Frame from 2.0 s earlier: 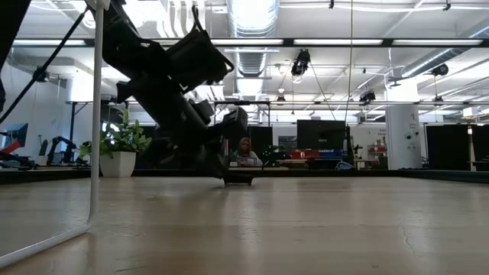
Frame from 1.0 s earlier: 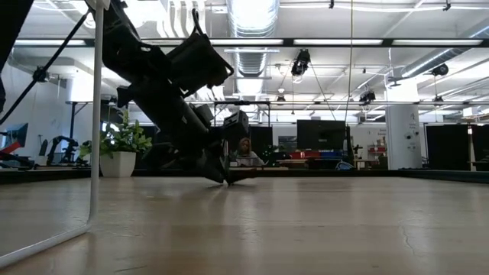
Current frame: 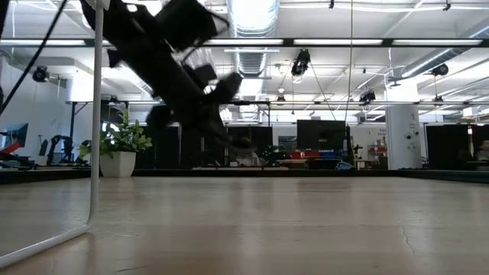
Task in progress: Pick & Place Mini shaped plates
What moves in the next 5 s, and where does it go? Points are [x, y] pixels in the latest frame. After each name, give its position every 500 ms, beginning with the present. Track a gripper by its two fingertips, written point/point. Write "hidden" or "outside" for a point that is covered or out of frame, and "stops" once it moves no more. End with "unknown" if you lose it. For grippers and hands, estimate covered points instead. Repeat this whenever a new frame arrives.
small dark mini plate: [238, 145] [182, 60] hidden hidden hidden hidden hidden hidden hidden hidden hidden
robot's left gripper: [224, 138]/[224, 138] [172, 56]/[172, 56] outside outside outside outside outside outside outside outside outside
robot's right gripper: outside outside outside outside outside outside outside outside outside [470, 43]/[474, 49] outside

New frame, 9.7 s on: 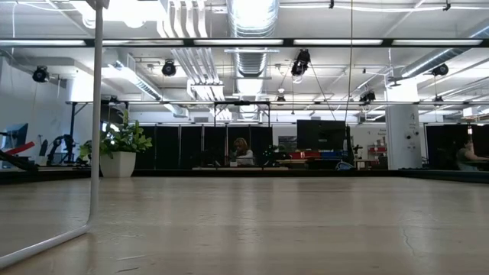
wide dark shallow plate: hidden hidden [309, 154] [269, 163] [229, 173] [205, 179] stops
robot's left gripper: outside outside outside outside outside outside outside [148, 41]/[148, 39] [166, 109]/[168, 108] [184, 157]/[187, 157] [191, 166]/[193, 166]
robot's right gripper: outside outside [315, 141]/[315, 141] [238, 120]/[238, 120] [218, 161]/[218, 161] [218, 173]/[218, 173] [217, 168]/[214, 163] [234, 69]/[233, 70] outside [290, 0]/[287, 3] [291, 1]/[288, 3]

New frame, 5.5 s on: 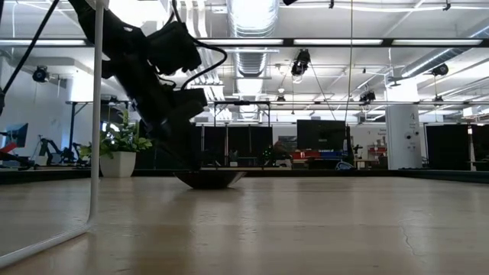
wide dark shallow plate: [210, 180] [211, 180] [211, 180] [212, 180] [193, 141] [157, 95] [71, 37] hidden hidden hidden hidden
robot's left gripper: [192, 166]/[195, 165] [195, 167]/[198, 166] [189, 172]/[192, 172] [193, 175]/[196, 174] [198, 163]/[198, 163] [158, 93]/[158, 93] [70, 27]/[70, 27] outside outside stops
robot's right gripper: [291, 1]/[288, 3] [291, 1]/[288, 3] [290, 3]/[287, 5] [290, 3]/[287, 5] [290, 3]/[287, 5] [289, 2]/[287, 5] outside outside outside stops

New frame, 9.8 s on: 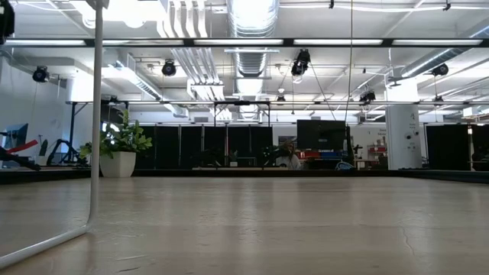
robot's left gripper: outside outside outside outside outside outside outside [69, 15]/[69, 15] [89, 32]/[89, 32] [94, 40]/[94, 40] [94, 39]/[94, 39]
robot's right gripper: outside outside outside outside outside outside [404, 27]/[404, 27] [403, 41]/[403, 41] stops

